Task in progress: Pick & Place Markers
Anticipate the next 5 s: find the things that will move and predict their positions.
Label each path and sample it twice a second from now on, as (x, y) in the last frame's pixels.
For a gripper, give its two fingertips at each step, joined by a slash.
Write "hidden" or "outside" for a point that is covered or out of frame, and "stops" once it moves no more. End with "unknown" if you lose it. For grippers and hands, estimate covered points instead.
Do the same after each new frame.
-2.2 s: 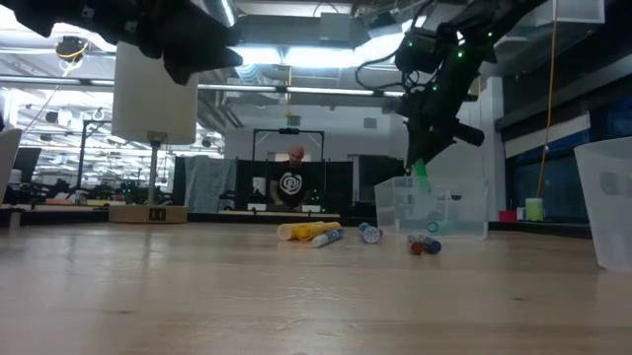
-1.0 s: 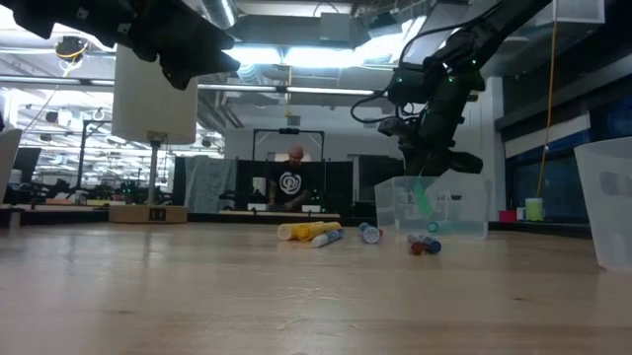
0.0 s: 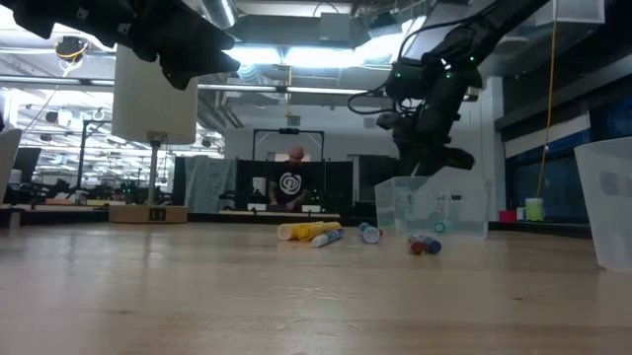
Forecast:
yellow marker: (300, 230) (300, 230) (300, 230) (300, 230) (300, 230) (300, 230) (295, 230) (291, 230) (285, 229) (279, 229) (276, 200)
robot's left gripper: (240, 65)/(234, 47) (240, 65)/(234, 47) (241, 64)/(235, 46) (263, 39)/(261, 16) (291, 104)/(300, 91) (306, 163)/(320, 158) (295, 199)/(310, 197) (291, 230)/(306, 232) (283, 234)/(293, 238) (282, 231)/(285, 233) (279, 202)/(283, 204)
robot's right gripper: (401, 183)/(411, 188) (396, 131)/(404, 136) (418, 67)/(421, 75) (433, 33)/(430, 44) outside outside outside outside outside outside outside

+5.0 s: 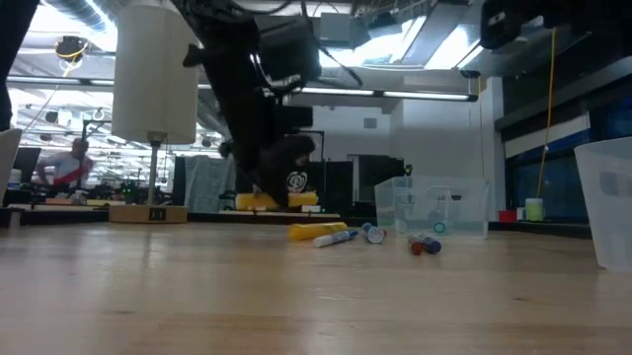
yellow marker: (276, 200) (290, 124) (334, 16) (336, 1) (328, 1) (320, 0) (325, 5) (334, 12) (343, 19) (346, 41) (350, 63)
robot's left gripper: (279, 202)/(283, 204) (294, 125)/(298, 125) (350, 12)/(353, 7) outside outside outside outside outside (352, 11)/outside (303, 31)/(306, 20) (250, 94)/(256, 90)
robot's right gripper: outside outside outside outside/(376, 3) outside outside outside outside outside/(352, 4) (354, 30)/(352, 37) (353, 63)/(353, 69)

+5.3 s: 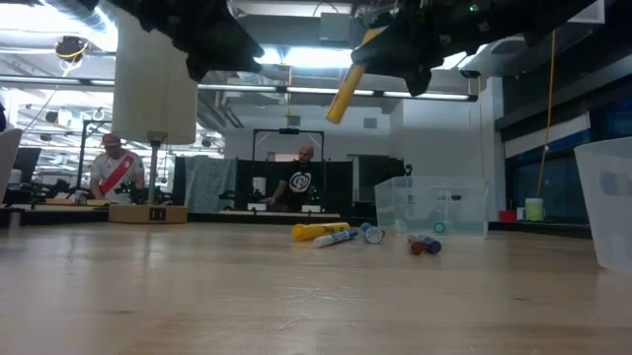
yellow marker: (353, 76) (372, 84) (391, 92) (404, 110) (409, 136) (408, 151) (411, 148) (416, 150) (419, 154) (418, 167) (417, 179)
robot's left gripper: (262, 68)/(264, 56) (252, 64)/(250, 50) (230, 58)/(221, 41) (232, 53)/(225, 38) (235, 57)/(230, 43) (232, 62)/(228, 49) stops
robot's right gripper: (353, 60)/(353, 65) (357, 66)/(360, 71) (382, 69)/(387, 72) (400, 95)/(406, 96) (406, 125)/(411, 125) (399, 149)/(404, 150) (407, 122)/(412, 124) (416, 128)/(421, 131) (412, 153)/(418, 156) (410, 173)/(416, 176) (409, 174)/(415, 177)

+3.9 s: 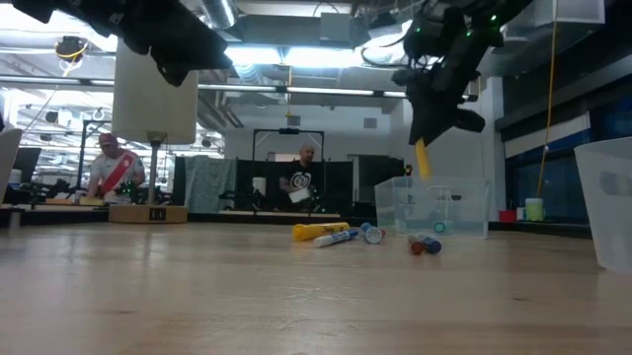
yellow marker: (420, 152) (418, 164) (417, 177) (417, 189) (419, 201) (416, 215) (415, 226) stops
robot's left gripper: (232, 63)/(227, 50) (231, 65)/(226, 52) (231, 65)/(226, 52) (231, 65)/(226, 52) (231, 65)/(226, 52) (231, 67)/(225, 54) (230, 68)/(225, 55) (230, 68)/(225, 55) (231, 70)/(228, 57) (238, 76)/(239, 62) (253, 71)/(256, 56)
robot's right gripper: (413, 144)/(418, 147) (411, 171)/(416, 174) (410, 174)/(417, 178) (408, 174)/(414, 177) (409, 192)/(416, 195) (408, 197)/(418, 201) (409, 179)/(420, 185) (414, 95)/(418, 103) (441, 28)/(435, 41) outside outside/(515, 10)

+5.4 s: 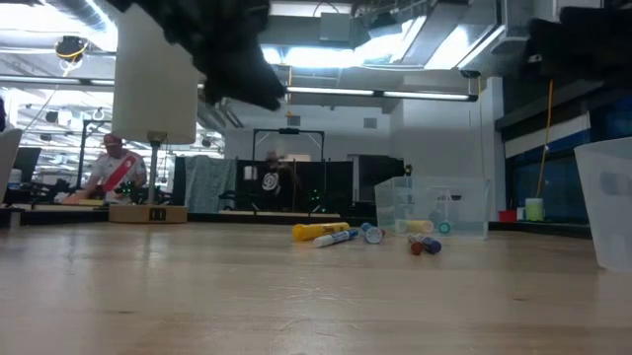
yellow marker: (321, 231) (321, 231) (321, 231) (321, 231) (320, 231) (317, 231) (319, 231) (321, 182) (323, 120) (326, 59) (328, 46)
white marker with blue cap: (336, 238) (336, 238) (336, 238) (336, 238) (336, 238) (336, 238) (339, 238) (331, 237) (320, 237) (309, 237) (297, 236)
robot's left gripper: (279, 108)/(283, 98) (310, 158)/(318, 156) (309, 167)/(317, 166) (320, 179)/(328, 178) (318, 216)/(327, 218) (306, 238)/(315, 241) (305, 240)/(308, 242) (289, 203)/(292, 205) (291, 137)/(294, 138) (328, 69)/(330, 63) (336, 37)/(338, 30)
robot's right gripper: (558, 20)/(530, 30) (566, 53)/(537, 58) (553, 63)/(528, 67) (533, 71)/(513, 77) (532, 72)/(512, 78) (530, 72)/(512, 79) (530, 72)/(512, 79) (531, 73)/(512, 79) (531, 42)/(512, 56) (507, 41)/(495, 57) (487, 25)/(476, 42)

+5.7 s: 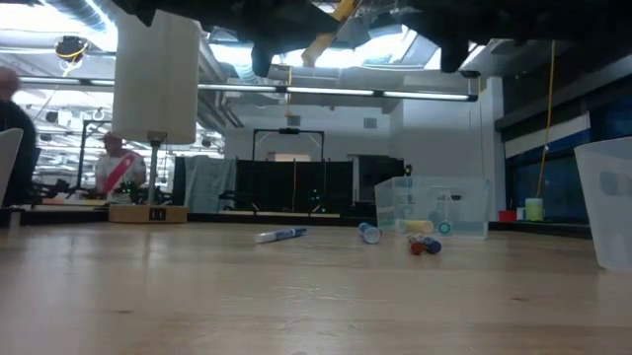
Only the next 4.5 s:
yellow marker: (330, 28) (330, 27) (330, 28) (331, 34) (351, 48) (376, 49) (396, 47) (408, 78) (421, 109) (430, 133)
white marker with blue cap: (280, 235) (270, 234) (260, 234) stops
robot's left gripper: (336, 36)/(337, 30) (338, 31)/(339, 24) (337, 34)/(338, 27) (335, 42)/(337, 31) (331, 51)/(332, 30) (301, 103)/(301, 87) (286, 92)/(277, 75) (279, 84)/(265, 66) stops
robot's right gripper: (405, 3)/(399, 19) (352, 3)/(349, 20) (328, 4)/(327, 17) (329, 13)/(328, 20) (344, 35)/(344, 42) (366, 53)/(369, 58) (390, 37)/(393, 41) (402, 78)/(407, 81) (413, 109)/(418, 111) (421, 131)/(426, 133)

